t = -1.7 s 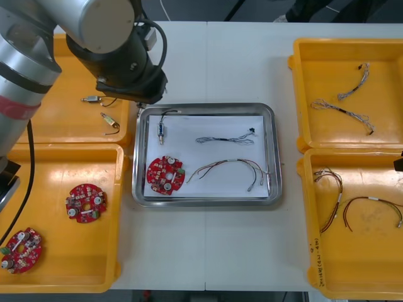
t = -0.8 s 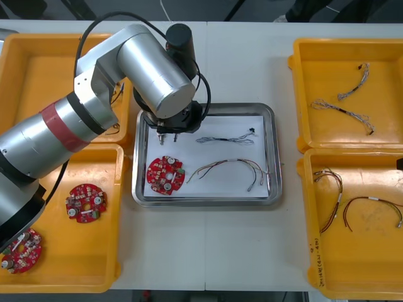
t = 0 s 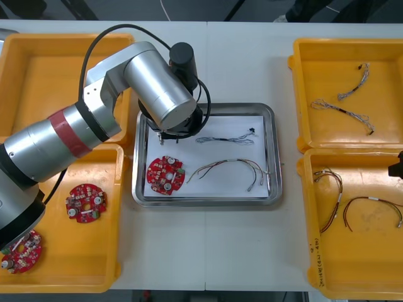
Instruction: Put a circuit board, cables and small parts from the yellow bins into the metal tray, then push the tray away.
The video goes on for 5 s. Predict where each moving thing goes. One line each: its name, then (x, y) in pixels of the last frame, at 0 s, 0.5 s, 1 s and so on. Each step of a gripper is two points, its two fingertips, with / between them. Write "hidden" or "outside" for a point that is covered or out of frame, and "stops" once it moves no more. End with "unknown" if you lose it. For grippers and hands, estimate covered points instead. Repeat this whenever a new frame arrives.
robot's left gripper: (186, 128)/(180, 128) (185, 133)/(179, 133) (192, 133)/(173, 132) (190, 132)/(171, 130) (168, 114)/(146, 114) (121, 102)/(97, 104) (80, 110)/(56, 114) (42, 125)/(17, 128) (23, 143)/outside (22, 155)/outside (23, 166)/outside
robot's right gripper: (390, 173)/outside (385, 177)/outside (383, 179)/outside (379, 180)/outside (369, 180)/(392, 181) (334, 184)/(355, 177) (285, 187)/(301, 173) (247, 208)/(259, 188) (227, 215)/(232, 192) (214, 219)/(215, 196) (209, 216)/(210, 194)

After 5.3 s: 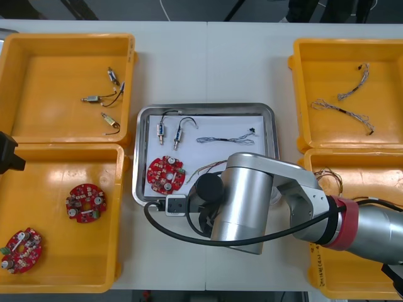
small silver motor with wire: (178, 135) (179, 137) (179, 132) (180, 120) (181, 104) (178, 92) (184, 78) (189, 64) (190, 56) (190, 50) (190, 50)
metal tray with paper liner: (207, 155) (207, 158) (206, 152) (207, 139) (209, 120) (208, 105) (212, 92) (215, 78) (215, 71) (213, 65) (213, 65)
small silver motor with wire: (161, 129) (162, 132) (162, 126) (164, 115) (165, 99) (161, 88) (168, 74) (173, 60) (174, 52) (174, 45) (174, 45)
round red circuit board: (166, 175) (166, 178) (166, 172) (167, 158) (170, 140) (169, 128) (174, 113) (178, 98) (178, 89) (177, 82) (177, 82)
gray bundled cable: (228, 138) (229, 141) (228, 136) (229, 124) (229, 107) (225, 92) (230, 80) (234, 68) (234, 62) (234, 57) (234, 57)
multicolored wire harness: (231, 170) (232, 172) (231, 167) (232, 154) (233, 135) (231, 120) (235, 107) (237, 93) (236, 87) (234, 82) (234, 82)
robot's right gripper: (209, 219)/(210, 198) (211, 217)/(211, 200) (211, 205)/(211, 198) (212, 187)/(212, 181) (216, 163)/(216, 158) (214, 148)/(214, 143) (219, 135)/(219, 131) (220, 119)/(220, 114) (218, 107)/(218, 103) (215, 109)/(216, 95) (216, 114)/(219, 95)

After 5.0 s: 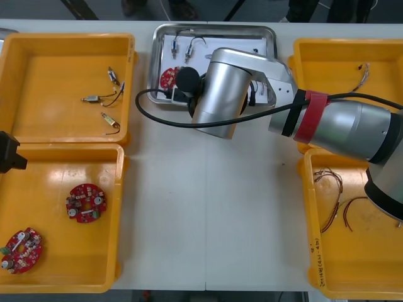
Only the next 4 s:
robot's right gripper: (216, 114)/(219, 95) (230, 126)/(237, 105) (243, 127)/(255, 105) (309, 129)/(328, 114) (374, 142)/(398, 135) outside outside outside outside

